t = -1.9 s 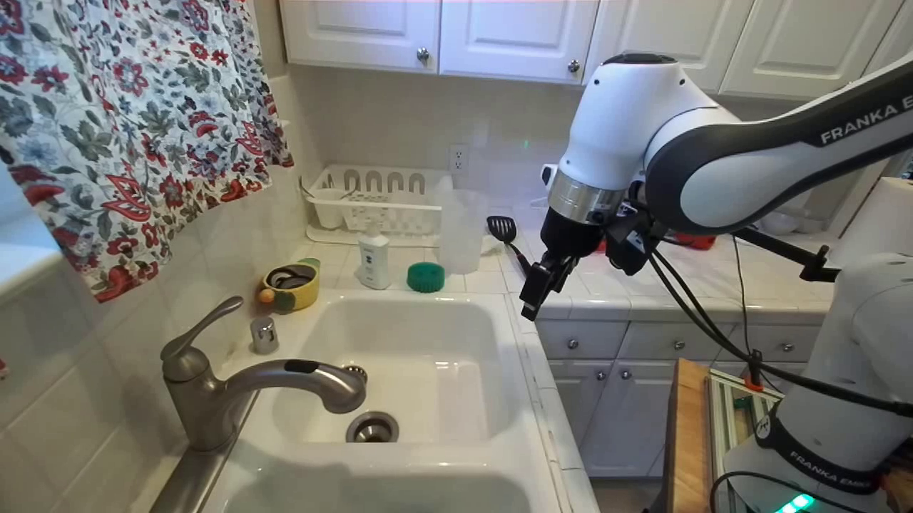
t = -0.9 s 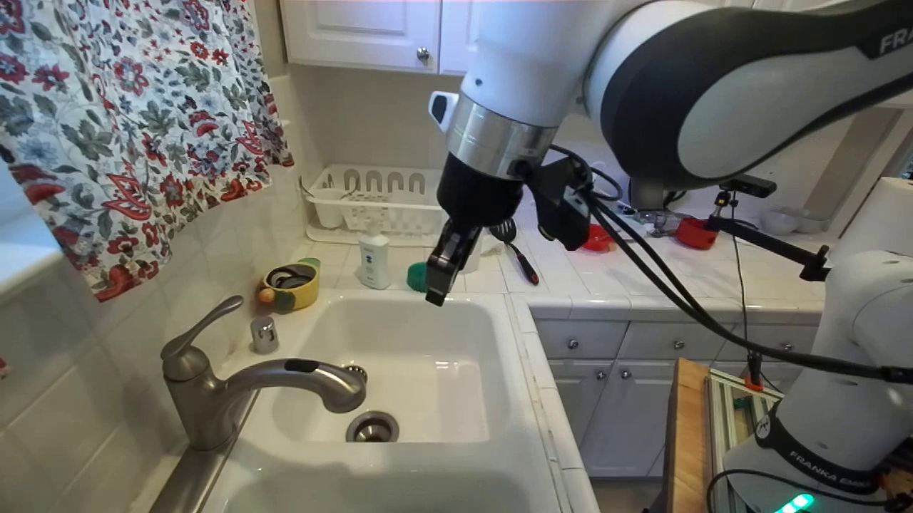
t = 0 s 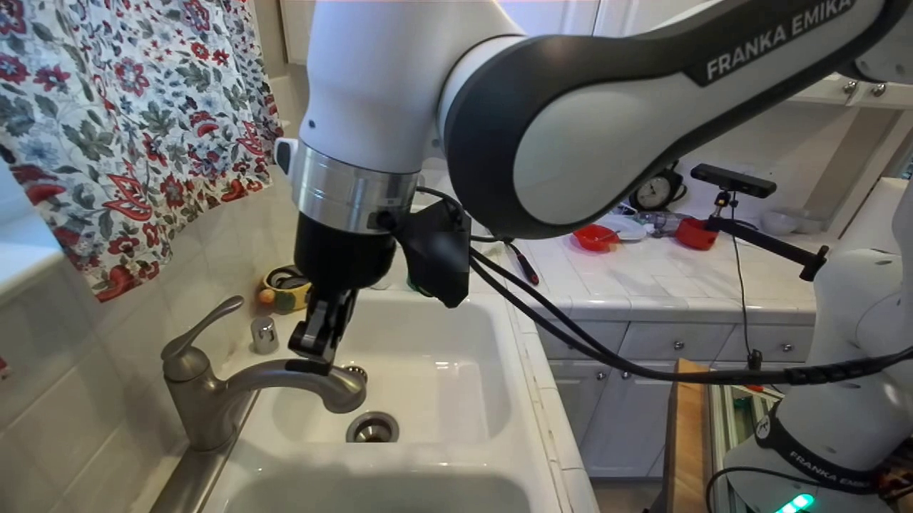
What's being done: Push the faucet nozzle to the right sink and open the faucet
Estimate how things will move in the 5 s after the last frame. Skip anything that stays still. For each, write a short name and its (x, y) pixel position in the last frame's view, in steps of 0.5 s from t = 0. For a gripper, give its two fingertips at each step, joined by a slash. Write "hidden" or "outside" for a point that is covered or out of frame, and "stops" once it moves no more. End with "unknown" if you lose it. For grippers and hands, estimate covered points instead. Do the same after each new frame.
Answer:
brushed metal faucet spout: (295, 378) (295, 377) (296, 376) (297, 374) (299, 361) (299, 339) (295, 326) stops
gripper: (319, 366)/(319, 367) (309, 383)/(309, 384) (306, 397)/(305, 398) (321, 393)/(321, 394) (329, 379)/(329, 379) (339, 341)/(338, 341) (342, 309)/(341, 309) (333, 311)/(333, 311) (319, 284)/(318, 284) (311, 280)/(311, 280) (307, 284)/(306, 284)

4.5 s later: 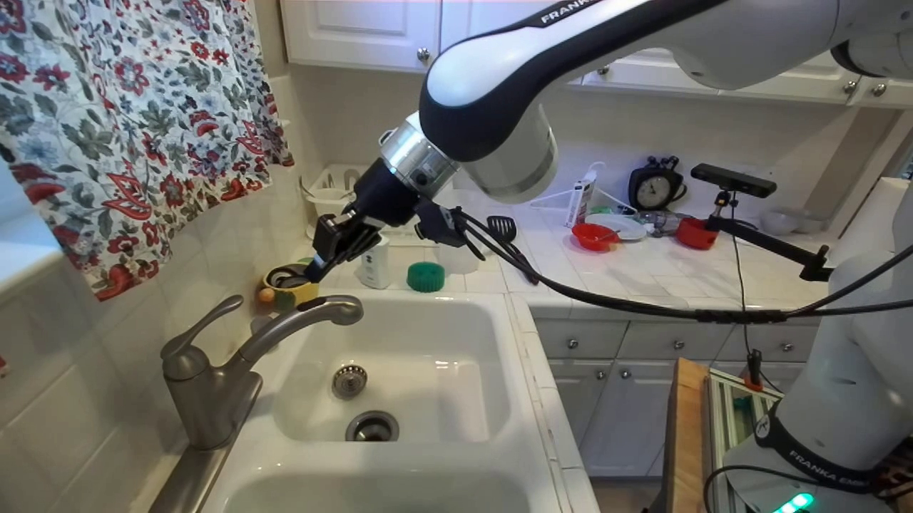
gripper: (311, 278)/(311, 278) (306, 284)/(306, 285) (307, 289)/(306, 289) (281, 301)/(280, 301) (261, 305)/(261, 305) (246, 304)/(246, 304) (240, 306)/(240, 306) (227, 302)/(227, 302) (236, 295)/(235, 295) (291, 274)/(283, 272) (399, 267)/(377, 266)

